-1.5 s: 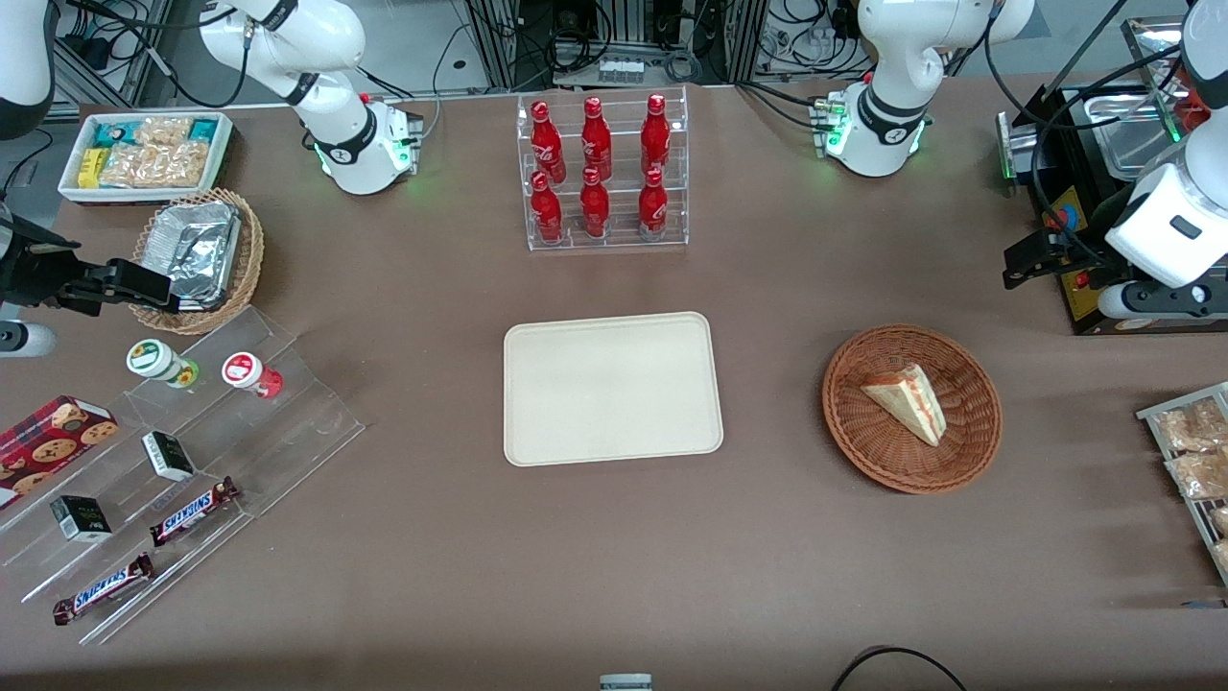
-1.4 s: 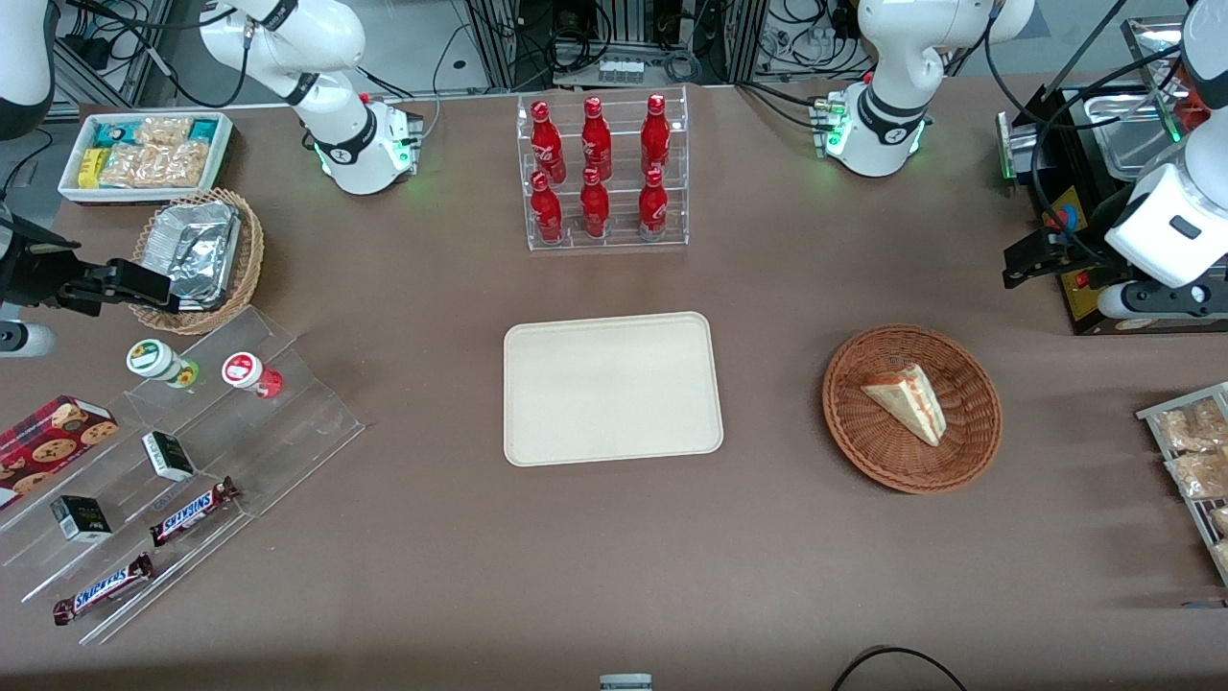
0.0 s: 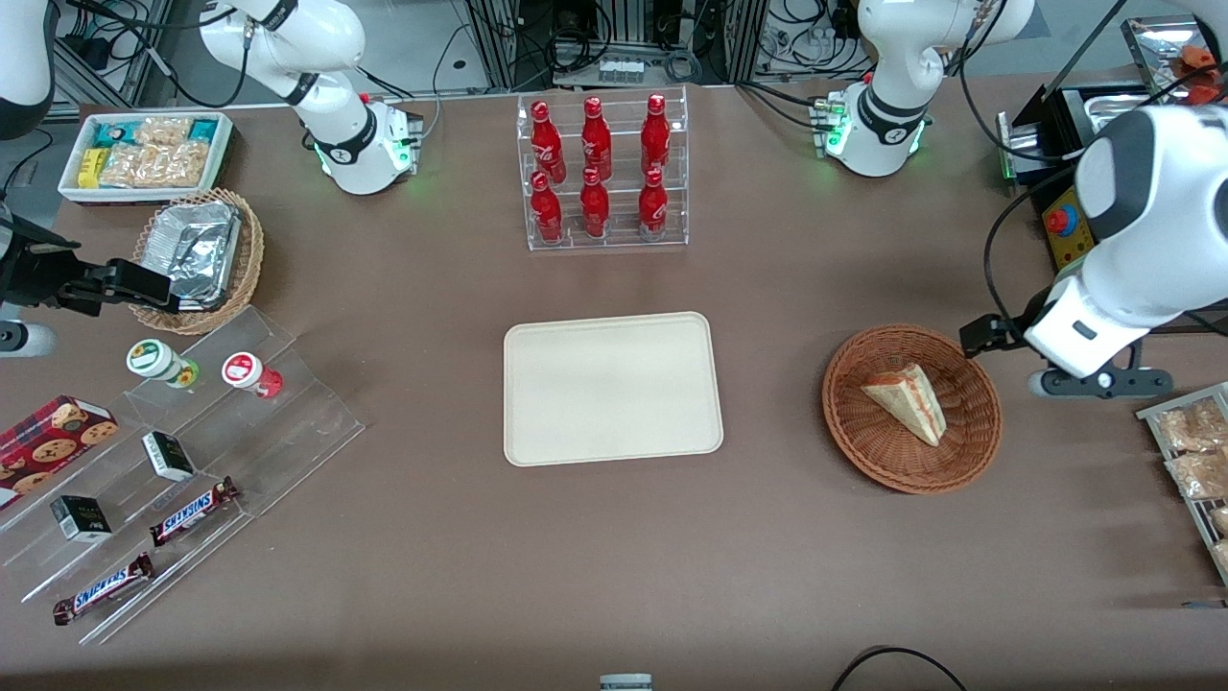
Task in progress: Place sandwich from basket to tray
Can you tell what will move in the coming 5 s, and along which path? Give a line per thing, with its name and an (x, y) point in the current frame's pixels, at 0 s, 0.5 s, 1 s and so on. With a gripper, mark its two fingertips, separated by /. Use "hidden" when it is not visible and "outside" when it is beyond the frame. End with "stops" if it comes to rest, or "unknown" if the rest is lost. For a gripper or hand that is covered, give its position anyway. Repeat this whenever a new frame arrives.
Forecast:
triangular sandwich: (908, 401) (908, 401) (908, 401) (908, 401) (908, 401) (908, 401) (908, 401) (907, 401) (900, 400) (870, 395) (795, 394)
gripper: (969, 351)/(1038, 350) (945, 373)/(1007, 369) (930, 384)/(986, 371) (921, 400)/(965, 370) (904, 401)/(942, 367) (898, 402)/(934, 368) (891, 402)/(925, 369) (899, 394)/(911, 382) (897, 387)/(903, 381) (869, 378)/(876, 373) (786, 358)/(794, 354)

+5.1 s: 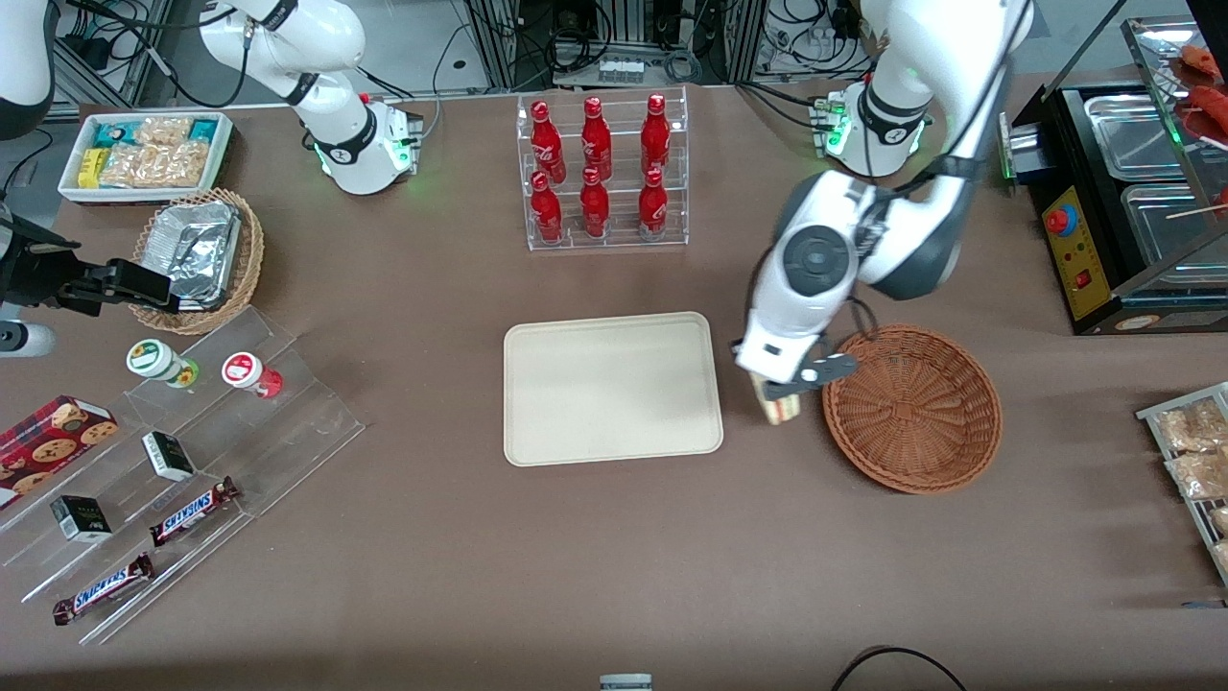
triangular sandwich: (777, 393) (724, 393) (670, 392) (624, 392) stops
gripper: (765, 356)/(773, 353) (675, 362)/(683, 360) (628, 359)/(636, 358) (620, 366)/(629, 366) (617, 366)/(625, 365) (617, 369)/(625, 368) (598, 372)/(634, 367) (588, 369)/(643, 361) (628, 377)/(687, 372) (715, 387)/(778, 387) (800, 375)/(866, 380)

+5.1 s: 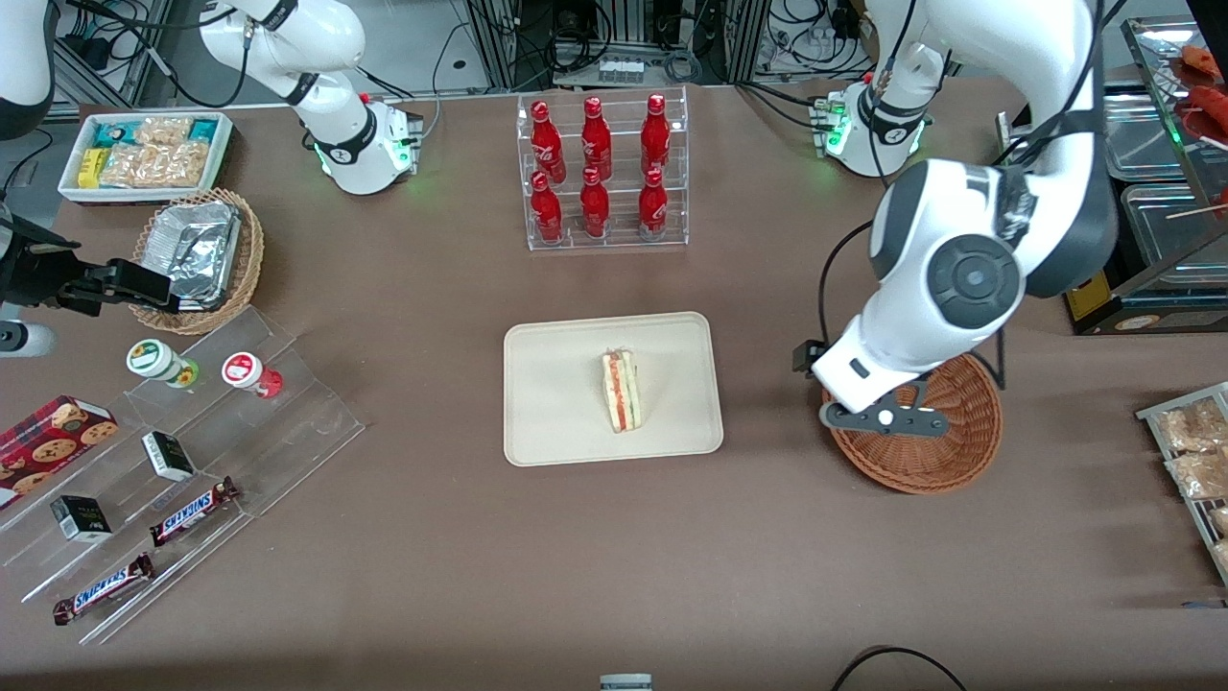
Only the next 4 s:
gripper: (809, 373)/(876, 379) (851, 336)/(920, 348) (883, 305)/(955, 317) (896, 290)/(970, 302) (925, 281)/(999, 291) (945, 282)/(1018, 291) (959, 283)/(1033, 292) (974, 283)/(1048, 292) (991, 265)/(1067, 273)

